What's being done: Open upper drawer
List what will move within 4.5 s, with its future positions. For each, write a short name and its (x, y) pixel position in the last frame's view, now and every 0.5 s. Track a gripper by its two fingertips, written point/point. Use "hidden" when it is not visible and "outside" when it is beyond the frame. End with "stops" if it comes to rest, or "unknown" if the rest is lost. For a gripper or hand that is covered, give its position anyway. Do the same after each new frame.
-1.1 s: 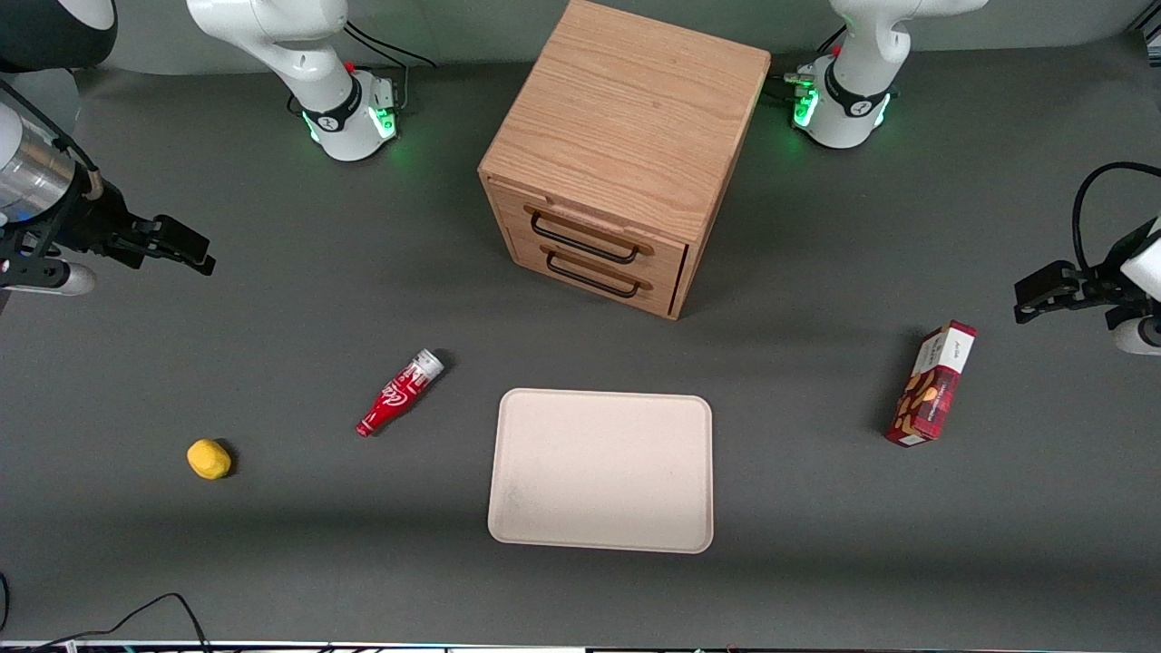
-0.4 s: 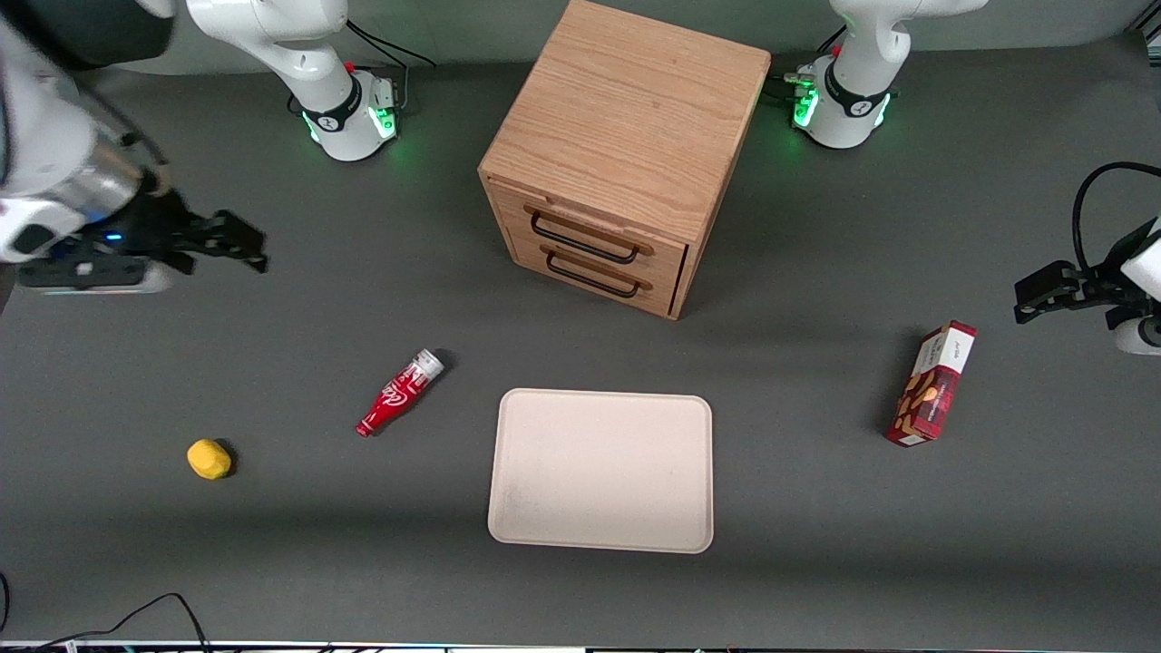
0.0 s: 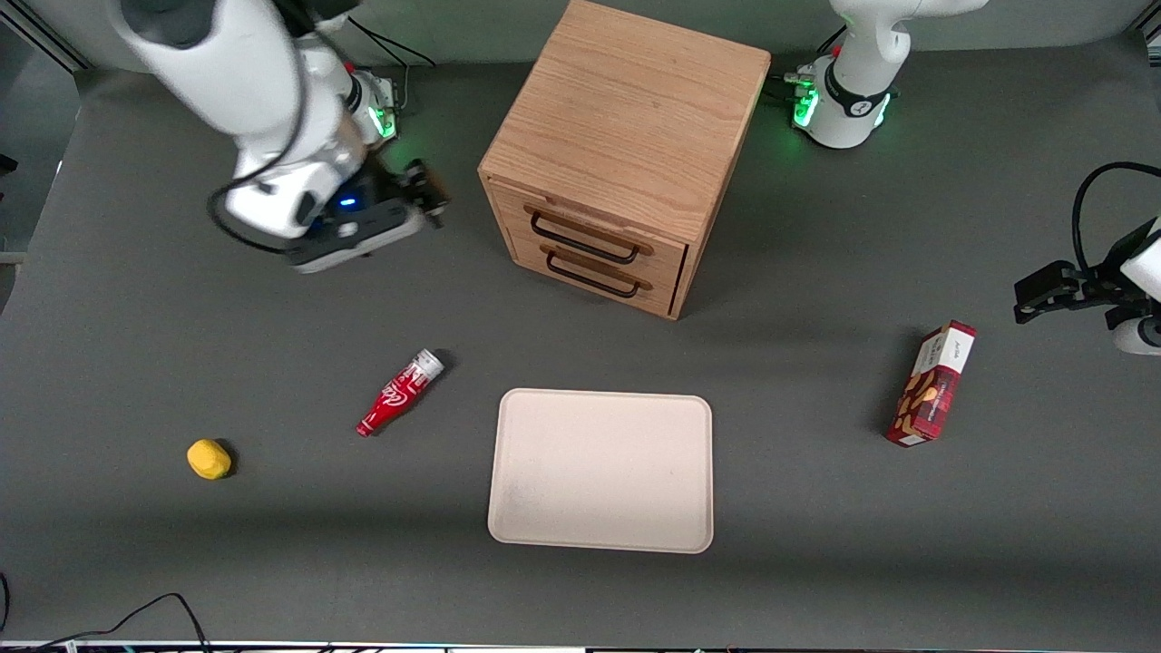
wooden upper drawer with black handle: (613, 165) (613, 165) (613, 165) (612, 170) (610, 175) (591, 216) (574, 254) (558, 288) (554, 300) (553, 301)
left gripper: (446, 205)/(424, 170) (574, 208)/(542, 179) (599, 215)/(576, 190) (603, 231)/(581, 212) (606, 248)/(584, 234) (568, 295)/(548, 283) (535, 336)/(516, 326) (507, 372)/(489, 363) (498, 377)/(479, 368) (487, 374)/(472, 360)

